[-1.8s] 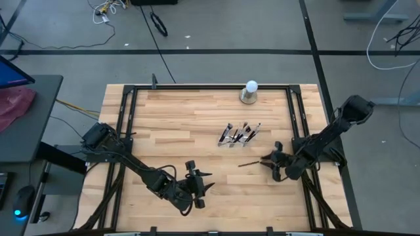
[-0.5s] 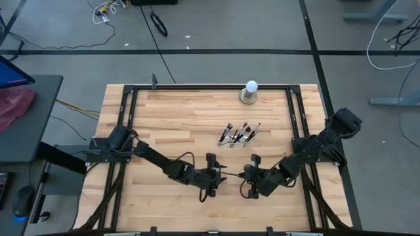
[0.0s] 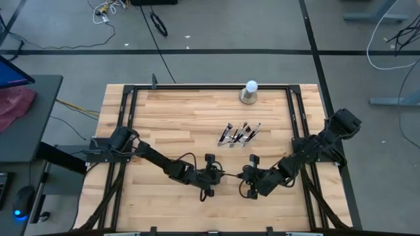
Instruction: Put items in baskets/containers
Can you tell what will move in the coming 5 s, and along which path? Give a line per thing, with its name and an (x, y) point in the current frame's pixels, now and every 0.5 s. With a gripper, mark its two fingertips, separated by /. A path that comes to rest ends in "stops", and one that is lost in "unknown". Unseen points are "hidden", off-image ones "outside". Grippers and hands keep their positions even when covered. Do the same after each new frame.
thin black makeup brush: (230, 175) (228, 168) (230, 179) (231, 183) (233, 181) (260, 150) (258, 147) (255, 143) (253, 146) (253, 136) (250, 136)
robot's left gripper: (225, 171)/(225, 174) (221, 169)/(222, 169) (230, 177)/(230, 177) (231, 181)/(232, 182) (232, 181)/(232, 184) (229, 173)/(231, 185) stops
robot's right gripper: (238, 177)/(238, 177) (248, 175)/(249, 168) (241, 185)/(242, 175) (238, 190)/(238, 182) (239, 185)/(239, 184) (265, 153)/(265, 152) (269, 135)/(269, 135) (262, 143)/(262, 143) (261, 143)/(261, 143) (260, 132)/(260, 132) (252, 132)/(253, 132)

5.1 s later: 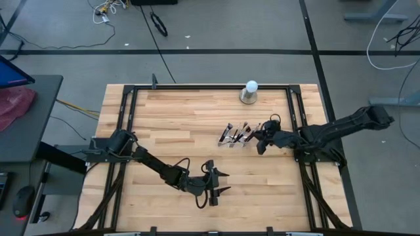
robot's left gripper: (230, 175)/(231, 186) (230, 175)/(231, 186) (229, 175)/(231, 186) (216, 176)/(217, 183) (203, 173)/(203, 173) (179, 148)/(179, 149) (162, 139)/(162, 139) (159, 139)/(159, 139) (163, 141)/(163, 141) (164, 135)/(164, 136) (164, 134)/(164, 135)
robot's right gripper: (252, 133)/(253, 132) (253, 132)/(257, 127) (256, 131)/(260, 125) (252, 160)/(252, 160) (258, 153)/(258, 153) (266, 146)/(266, 146) (264, 144)/(264, 144) (263, 140)/(263, 140) stops

